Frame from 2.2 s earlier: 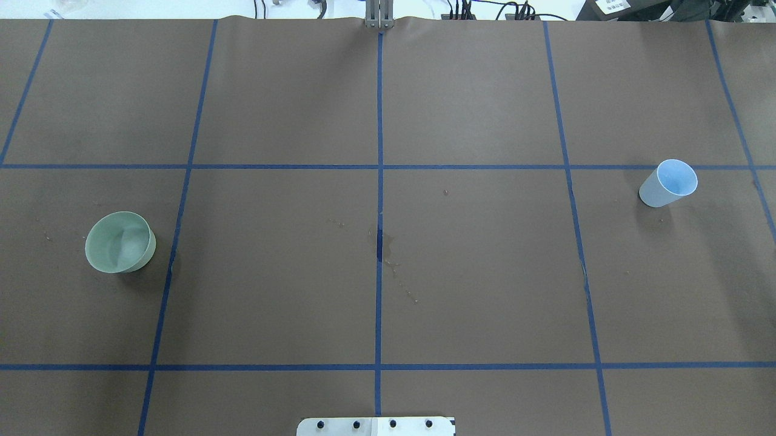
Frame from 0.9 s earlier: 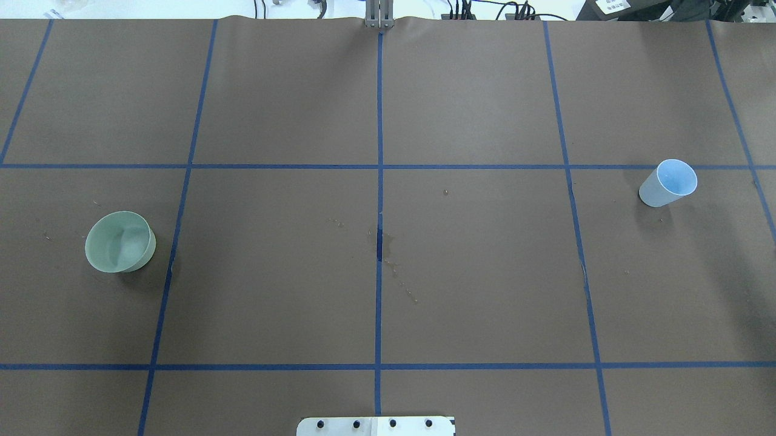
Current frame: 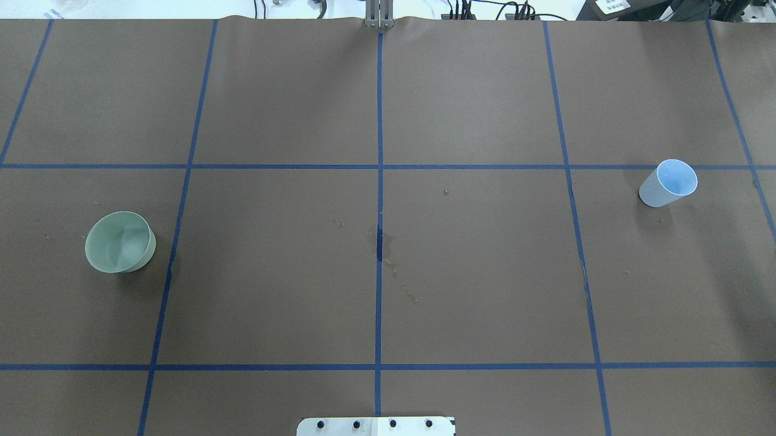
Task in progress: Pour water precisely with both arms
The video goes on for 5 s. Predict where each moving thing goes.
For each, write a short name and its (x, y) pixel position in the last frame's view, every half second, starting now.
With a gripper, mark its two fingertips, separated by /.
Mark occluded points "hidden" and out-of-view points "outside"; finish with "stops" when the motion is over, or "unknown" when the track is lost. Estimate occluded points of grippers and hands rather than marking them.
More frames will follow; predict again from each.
pale green bowl: (120, 242) (120, 242) (120, 242) (128, 242) (141, 241) (183, 225) (280, 210) (332, 220) (375, 229) stops
robot's left gripper: outside (41, 201)/(85, 205) (73, 231)/(115, 237) (86, 238)/(116, 244) (113, 236)/(114, 236) (152, 216)/(153, 216) (251, 205)/(252, 205) (333, 212)/(333, 212) (347, 225)/(349, 225) (328, 208)/(360, 211) (235, 174)/(285, 186)

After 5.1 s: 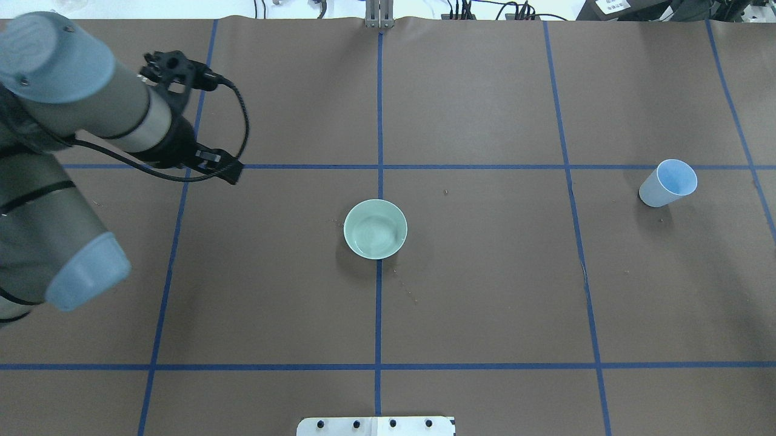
light blue cup: (668, 183) (668, 183) (668, 183) (668, 183) (668, 183) (668, 183) (669, 183) (675, 182) (677, 180) (677, 177) (680, 172)
robot's left gripper: (192, 165)/(241, 179) outside/(33, 139) outside outside outside stops
robot's right gripper: outside (698, 167)/(750, 170) (642, 186)/(697, 197) (641, 190)/(693, 209) (637, 186)/(682, 207) (636, 183)/(679, 205) (645, 184)/(688, 205) (657, 177)/(700, 200) (654, 170)/(697, 193) (653, 164)/(694, 187) (665, 162)/(695, 179)

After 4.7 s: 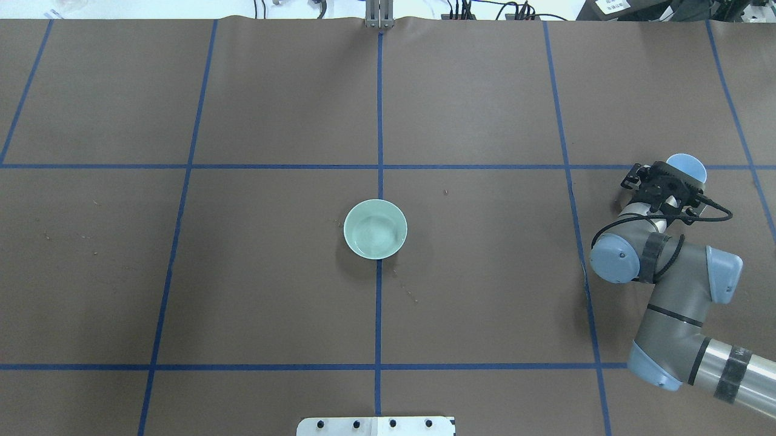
light blue cup: (678, 177) (681, 167) (662, 158) (630, 151) (598, 143) (556, 157) (508, 181) (460, 205) (421, 208) (408, 220) (406, 226)
robot's right gripper: (657, 163)/(697, 185) (667, 158)/(698, 174) (667, 139)/(700, 155) (635, 122)/(670, 131) (586, 128)/(621, 128) (525, 163)/(557, 151) (475, 207)/(498, 183) (443, 222)/(461, 194) (408, 227)/(424, 196) (405, 241)/(421, 209) (405, 247)/(422, 215)

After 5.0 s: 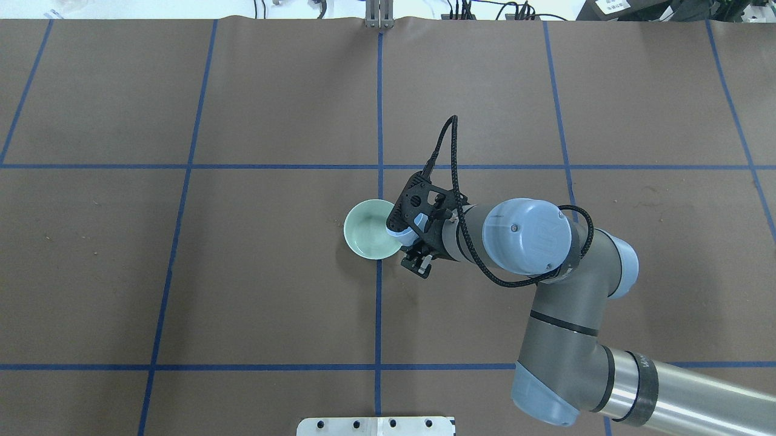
light blue cup: (406, 226) (400, 226) (394, 225) (390, 225) (388, 224) (387, 223) (387, 222) (378, 213) (367, 201) (371, 181) (388, 157)
robot's right gripper: (405, 247)/(422, 215) (402, 251)/(419, 220) (398, 250)/(414, 217) (400, 249)/(416, 217) (396, 247)/(413, 215) (397, 246)/(413, 214) (398, 245)/(414, 213) (391, 241)/(409, 209) (367, 225)/(388, 194) (358, 196)/(387, 172) (375, 163)/(410, 148)

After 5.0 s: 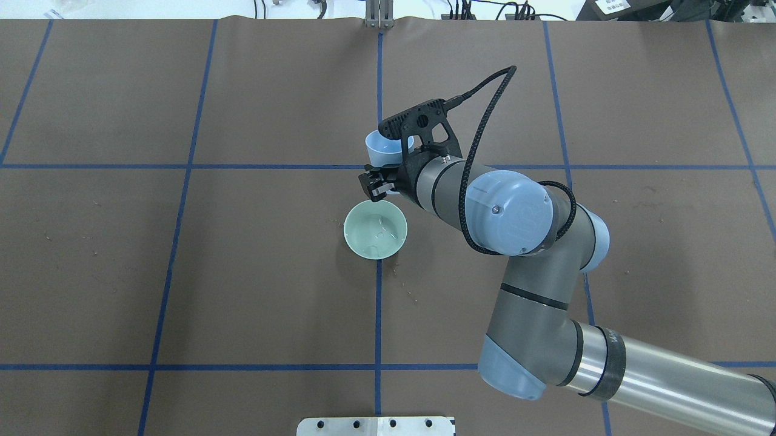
light blue cup: (388, 157) (453, 124) (527, 131) (583, 144) (624, 157) (666, 171) (671, 179) stops
robot's right gripper: (375, 163)/(410, 148) (429, 128)/(466, 124) (507, 128)/(544, 130) (573, 144)/(609, 149) (630, 159)/(665, 167) (653, 165)/(687, 175) (651, 166)/(696, 180) (650, 164)/(695, 179) (652, 155)/(698, 170) (671, 138)/(718, 154) (667, 125)/(717, 139)

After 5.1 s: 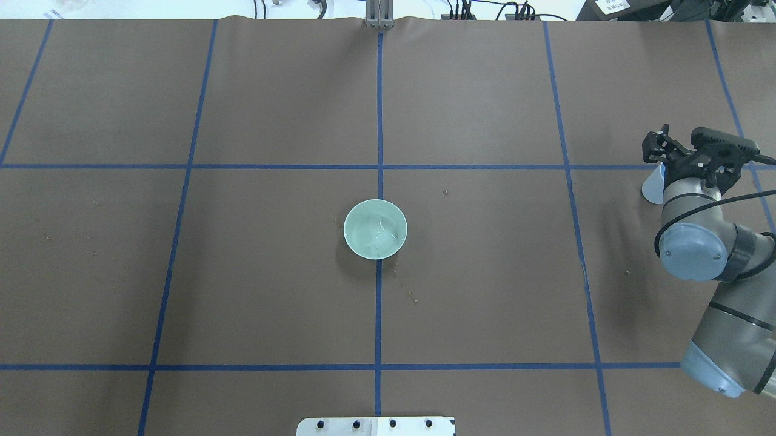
robot's right gripper: (665, 122)/(717, 134) (688, 101)/(747, 99) outside outside outside outside outside outside stops

